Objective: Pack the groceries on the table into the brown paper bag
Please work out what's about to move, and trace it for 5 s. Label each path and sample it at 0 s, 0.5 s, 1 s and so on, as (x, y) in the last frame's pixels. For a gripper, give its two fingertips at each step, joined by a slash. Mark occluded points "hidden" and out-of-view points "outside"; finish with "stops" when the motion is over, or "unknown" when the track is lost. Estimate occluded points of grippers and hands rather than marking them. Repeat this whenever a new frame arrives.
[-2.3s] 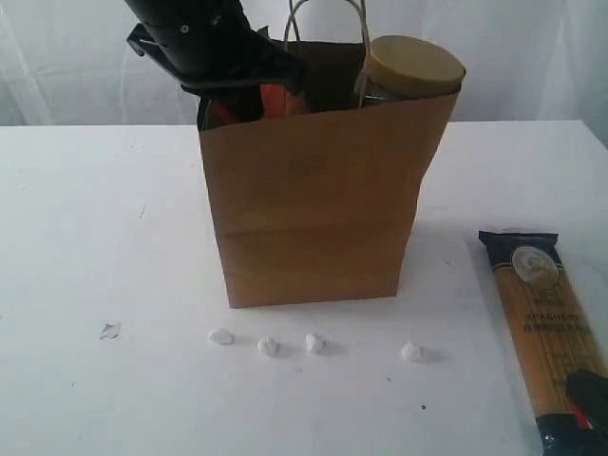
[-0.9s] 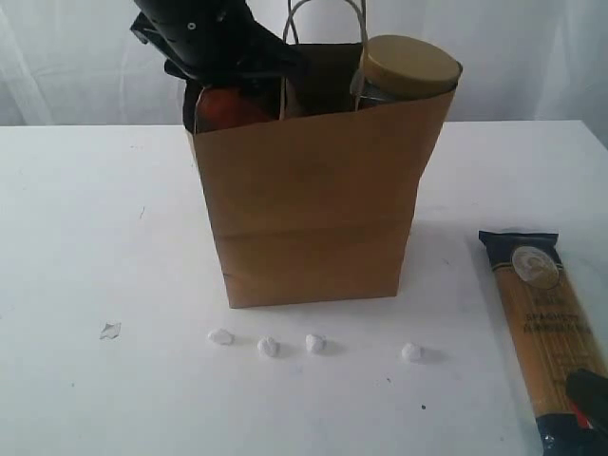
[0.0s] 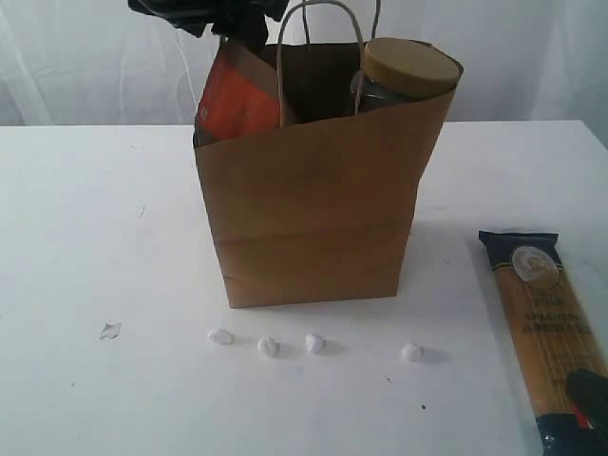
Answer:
robot's left gripper: (206, 24)/(273, 31) outside outside outside outside outside outside outside (48, 313)/(52, 315) (12, 359)/(15, 361) outside/(2, 389)

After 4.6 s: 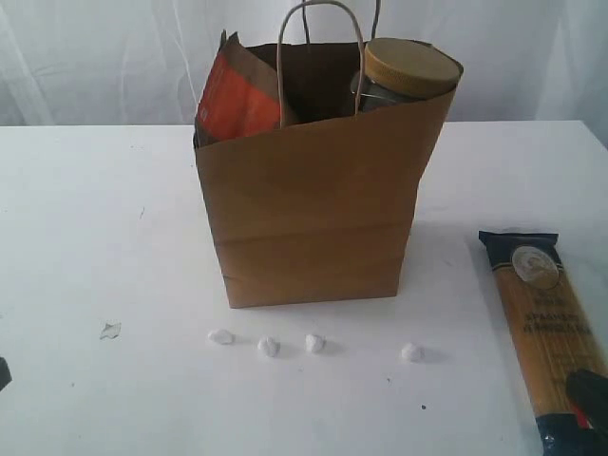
robot's left gripper: (4, 365)/(7, 368) (0, 388)/(3, 391) stops
robot's right gripper: (571, 385)/(571, 385) (571, 385)/(571, 385) (571, 385)/(571, 385) (571, 385)/(571, 385) outside (601, 304)/(601, 304) (528, 401)/(547, 380) (413, 368)/(456, 331) (395, 373)/(435, 344) (391, 377)/(428, 351) (403, 353)/(411, 348)

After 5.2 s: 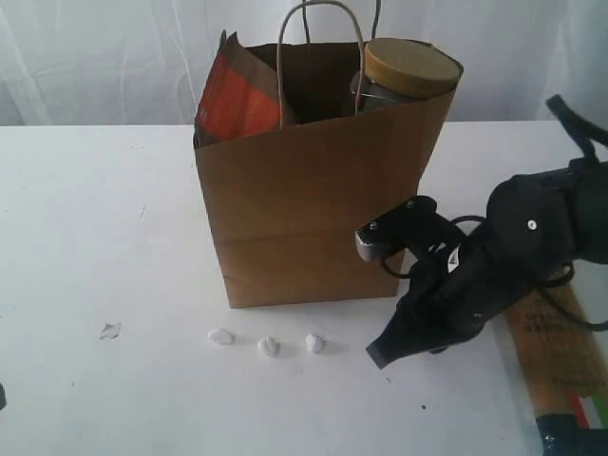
robot's right gripper: (403, 342)/(410, 336) (410, 309)/(417, 303) (401, 43)/(410, 39) (388, 23)/(397, 21) (355, 24)/(363, 23) (323, 55)/(343, 52) (325, 45)/(361, 36) outside (506, 310)/(533, 273) (378, 360)/(403, 334) (322, 378)/(350, 347)

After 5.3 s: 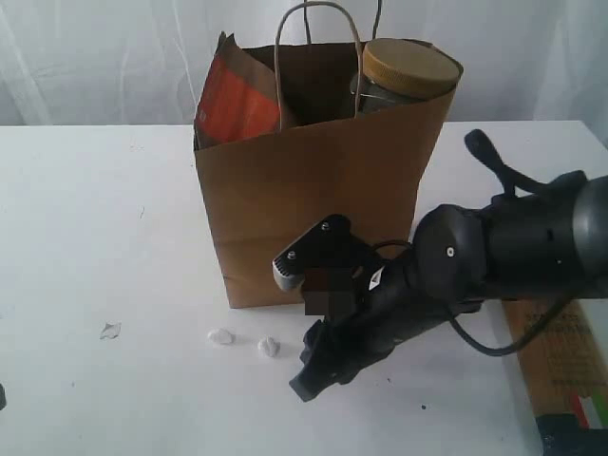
small white candy: hidden hidden hidden hidden (313, 326) hidden hidden (370, 12) (248, 165) (241, 204) hidden
robot's right gripper: (307, 366)/(335, 337) (302, 367)/(329, 338) (303, 360)/(329, 333) (312, 349)/(318, 343) (311, 334)/(315, 329) (423, 436)/(425, 428) (510, 134)/(516, 128) (361, 8)/(369, 4) (231, 131)/(237, 121) (234, 242)/(239, 232) outside

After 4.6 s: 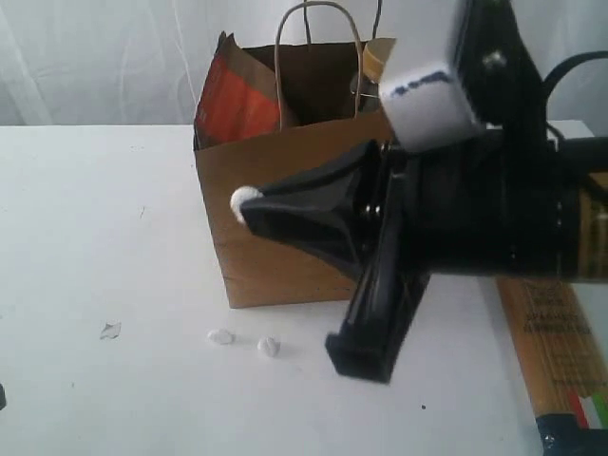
small white candy: (247, 204) hidden hidden hidden (298, 58) (323, 62) hidden hidden hidden hidden hidden
robot's right gripper: (250, 207)/(255, 199) (440, 25)/(449, 19) (398, 179)/(404, 172) (345, 96)/(352, 91) (299, 72)/(305, 68) (321, 76)/(327, 73) (305, 95)/(341, 73) (326, 77)/(366, 52) (400, 256)/(430, 217) (322, 381)/(349, 344) (289, 367)/(317, 340)

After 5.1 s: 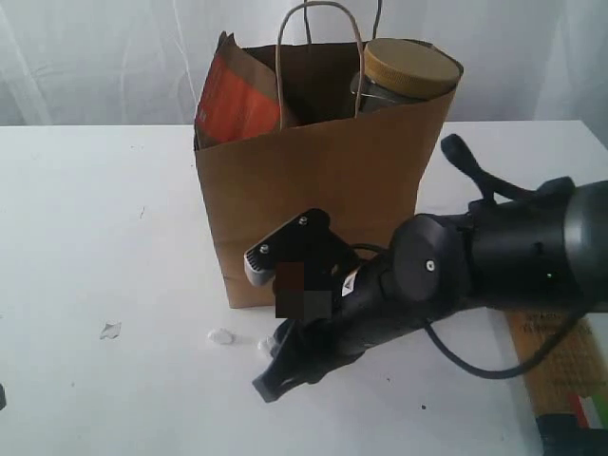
small white candy: (268, 347) hidden hidden hidden hidden (279, 321) (292, 270) (313, 186) (334, 101) (323, 71) (304, 75)
robot's right gripper: (277, 362)/(306, 335) (255, 370)/(282, 343) (254, 361)/(280, 334) (248, 370)/(274, 343) (258, 360)/(264, 354) (276, 346)/(280, 341) (282, 291)/(286, 286) (282, 199)/(287, 195) (348, 75)/(354, 71) (319, 78)/(323, 75) (294, 105)/(314, 95)

